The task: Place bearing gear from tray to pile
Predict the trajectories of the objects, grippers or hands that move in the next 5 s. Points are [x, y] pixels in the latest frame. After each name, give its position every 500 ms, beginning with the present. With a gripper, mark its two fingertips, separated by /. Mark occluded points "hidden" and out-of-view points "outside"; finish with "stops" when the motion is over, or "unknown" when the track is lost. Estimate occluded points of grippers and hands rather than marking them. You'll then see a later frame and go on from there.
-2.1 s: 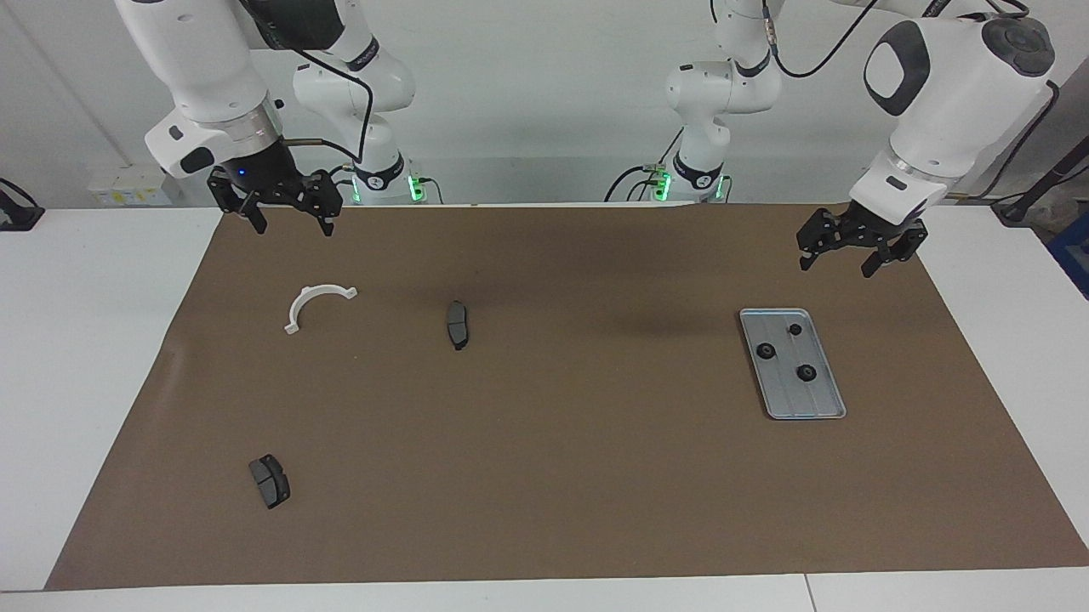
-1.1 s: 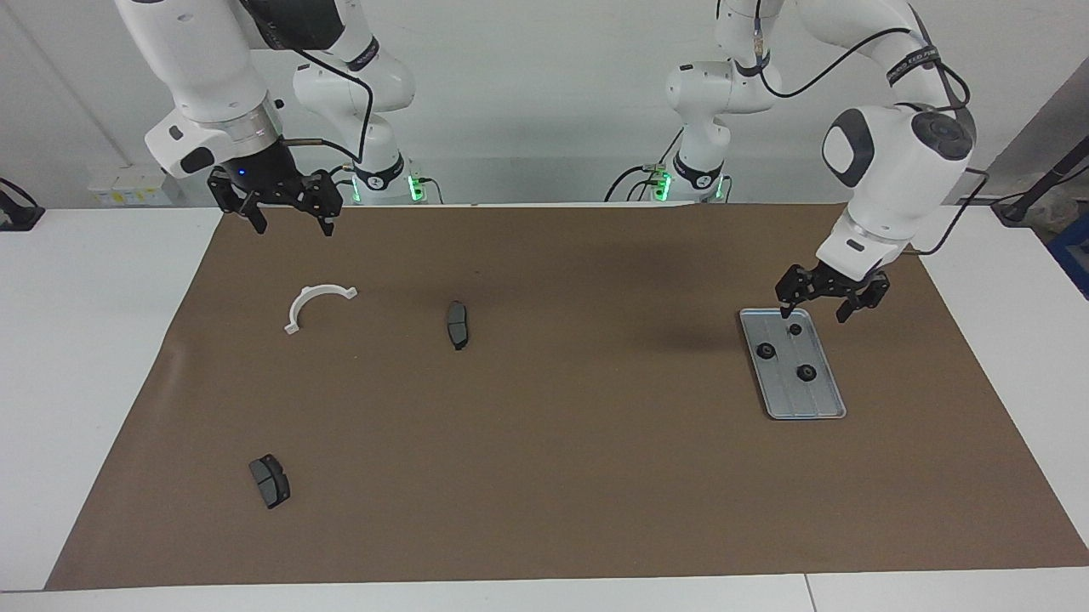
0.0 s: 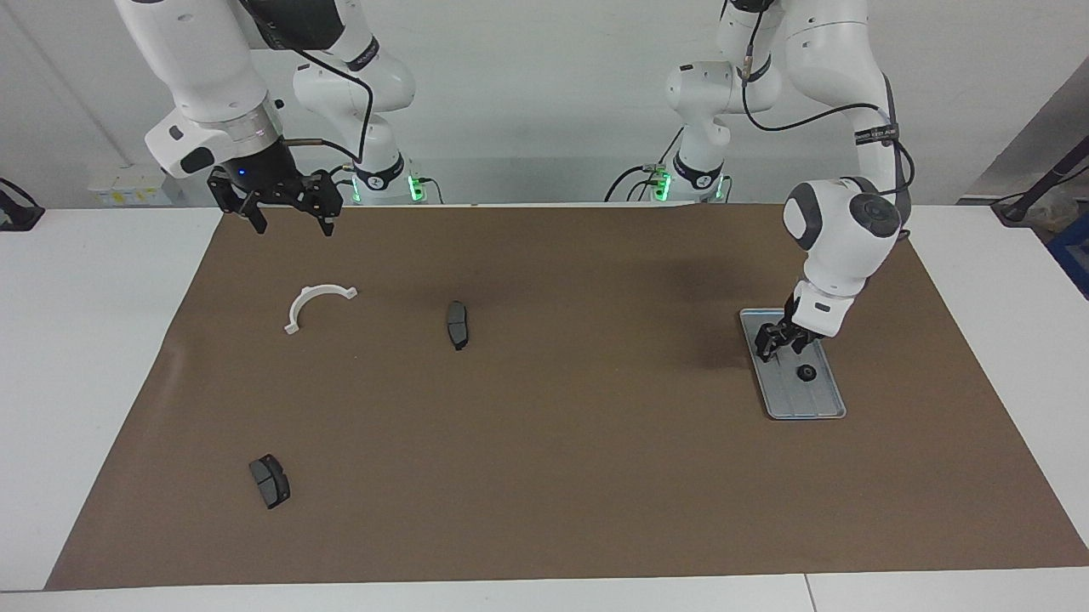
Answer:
black bearing gear: [766, 350] [766, 350] [766, 350] [766, 352] [769, 366] [644, 356] [578, 328] [578, 332] stops
robot's left gripper: [768, 360]/[798, 352] [767, 364]/[787, 347] [764, 366]/[777, 347] [766, 361]/[774, 349] [773, 374]/[780, 364] [643, 367]/[657, 361] [560, 330]/[578, 330] [562, 330]/[594, 332] [642, 364]/[687, 357] [753, 373]/[795, 363] [788, 364]/[829, 359]
robot's right gripper: [263, 228]/[325, 230] [263, 228]/[325, 230] [263, 228]/[325, 230] [263, 228]/[325, 230] [263, 228]/[325, 230] [262, 228]/[324, 231] [263, 229]/[324, 232] [270, 242]/[331, 245] [326, 266]/[385, 268] [426, 316]/[479, 319] [498, 336]/[546, 340]

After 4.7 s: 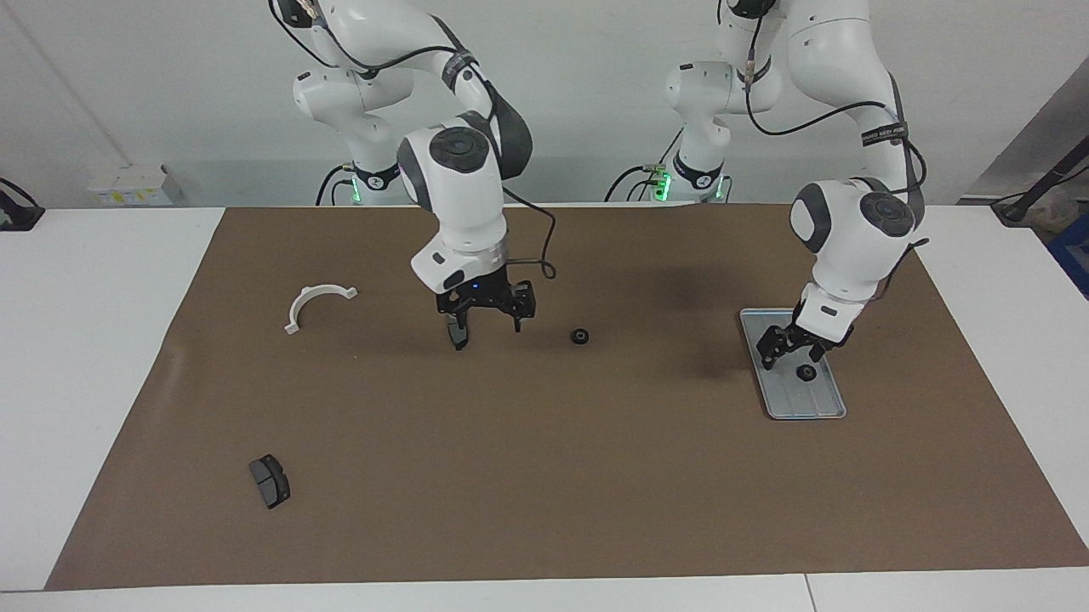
black bearing gear: [580, 337] [580, 337] [580, 337] [580, 337] [579, 337] [564, 348] [519, 373] [427, 394] [355, 401] [323, 400] [308, 400]
black bearing gear: [807, 372] [807, 372] [805, 371] [802, 371] [803, 372] [798, 380] [743, 385] [639, 358] [590, 347] stops
robot's left gripper: [773, 367]/[817, 359] [789, 367]/[824, 362] [794, 371]/[819, 367] [797, 375]/[822, 371] [802, 380]/[820, 377] [807, 385]/[823, 383] [744, 395]/[759, 391] [610, 364]/[625, 362] [576, 351]/[611, 349] [652, 378]/[692, 367] [757, 366]/[797, 359]
robot's right gripper: [467, 327]/[518, 330] [524, 342]/[570, 347] [549, 339]/[594, 342] [555, 339]/[590, 341] [564, 340]/[590, 341] [568, 342]/[584, 343] [512, 377]/[530, 378] [412, 400]/[431, 402] [335, 404]/[354, 404] [295, 400]/[316, 400] [313, 383]/[364, 382]

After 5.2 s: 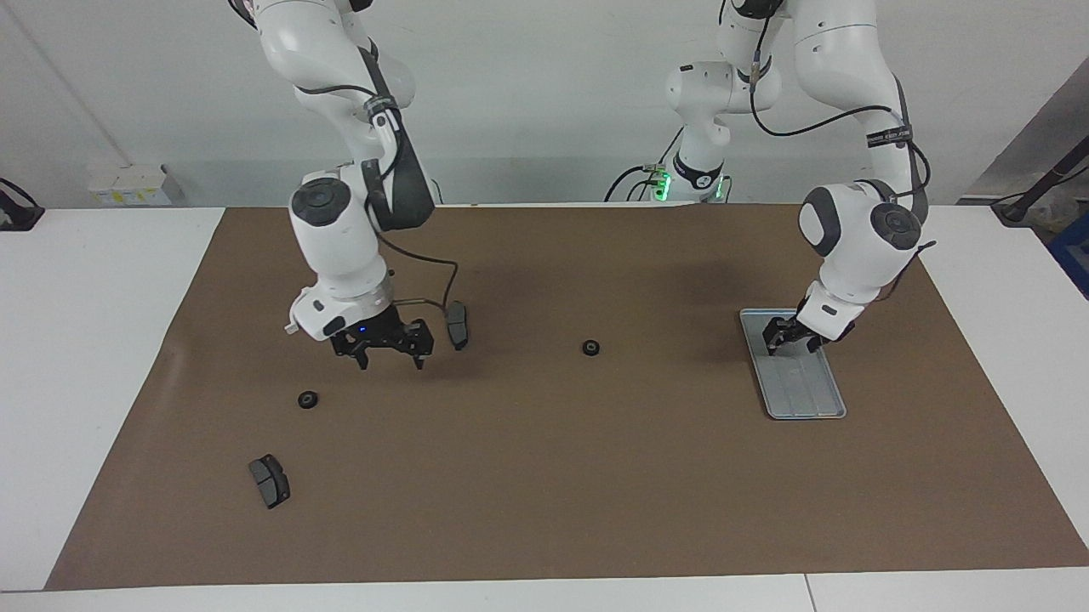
black bearing gear: [590, 347] [590, 347] [590, 347] [590, 347] [590, 347] [589, 348] [564, 361] [464, 370] [393, 354] [374, 342] [374, 343]
small black bearing gear: [795, 330] [795, 330] [795, 330] [794, 330] [793, 334] [792, 343] [738, 350] [641, 341] [595, 336] stops
robot's left gripper: [775, 354]/[812, 350] [781, 338]/[813, 337] [783, 332]/[809, 330] [784, 331]/[801, 330] [794, 337]/[805, 337] [796, 347]/[808, 345] [742, 356]/[752, 353] [623, 343]/[634, 341] [578, 332]/[602, 329] [634, 347]/[676, 335] [764, 336]/[808, 327]
robot's right gripper: [368, 365]/[419, 365] [474, 334]/[523, 336] [541, 337]/[588, 340] [569, 348]/[615, 349] [574, 353]/[612, 352] [583, 355]/[603, 354] [565, 366]/[581, 367] [441, 384]/[459, 385] [378, 353]/[395, 352] [355, 346]/[389, 344] [409, 341]/[457, 339]

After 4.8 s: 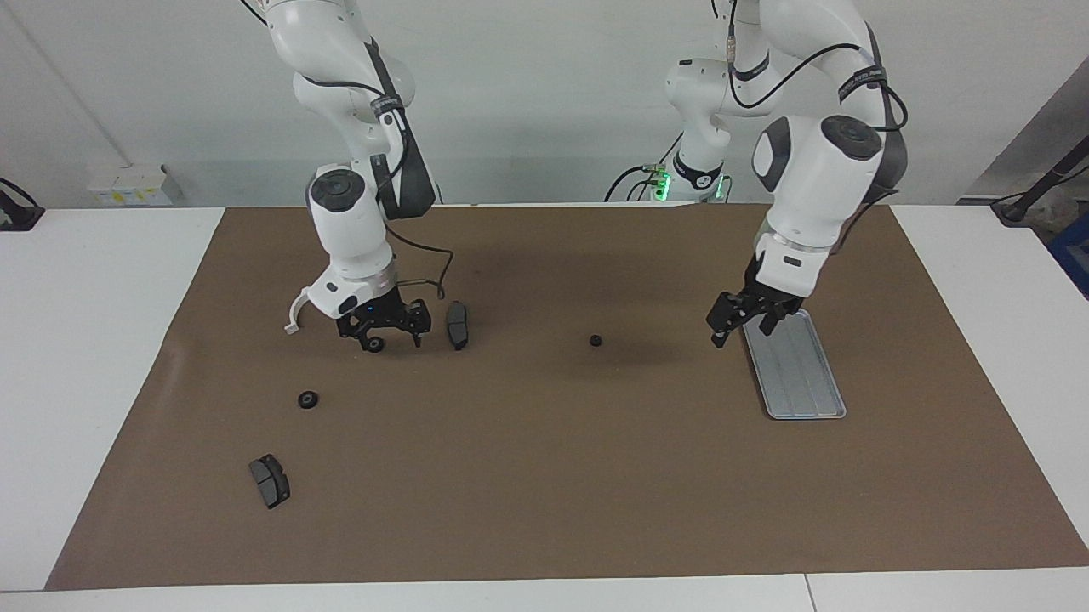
small black bearing gear: [596, 340] [596, 340] [596, 340] [596, 340] [596, 340] [586, 350] [524, 383] [424, 410] [372, 414] [357, 415] [357, 415]
robot's left gripper: [721, 344]/[764, 333] [801, 299]/[850, 292] [808, 231]/[862, 223] [829, 250]/[884, 243] [823, 257]/[878, 251] [808, 260]/[861, 255] stops
robot's right gripper: [367, 347]/[416, 344] [475, 333]/[523, 332] [547, 338]/[594, 340] [570, 336]/[615, 337] [578, 340]/[612, 340] [586, 345]/[597, 346] [533, 381]/[545, 383] [416, 409]/[428, 410] [353, 414]/[367, 414] [312, 395]/[365, 398] [285, 328]/[344, 334]

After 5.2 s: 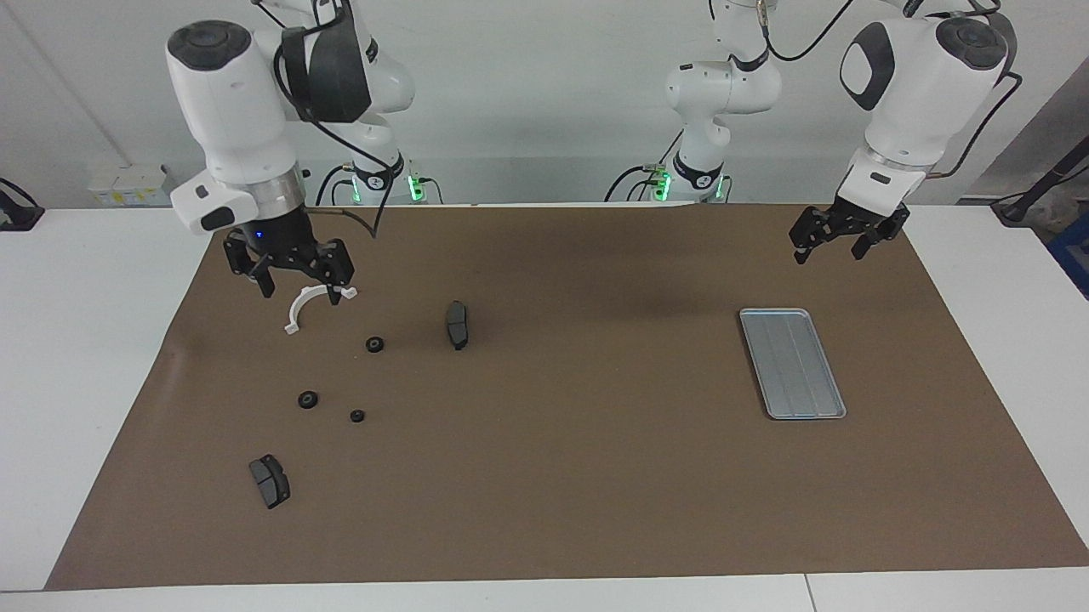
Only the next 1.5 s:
robot's right gripper: [272, 295]/[333, 302] [280, 251]/[340, 258] stops

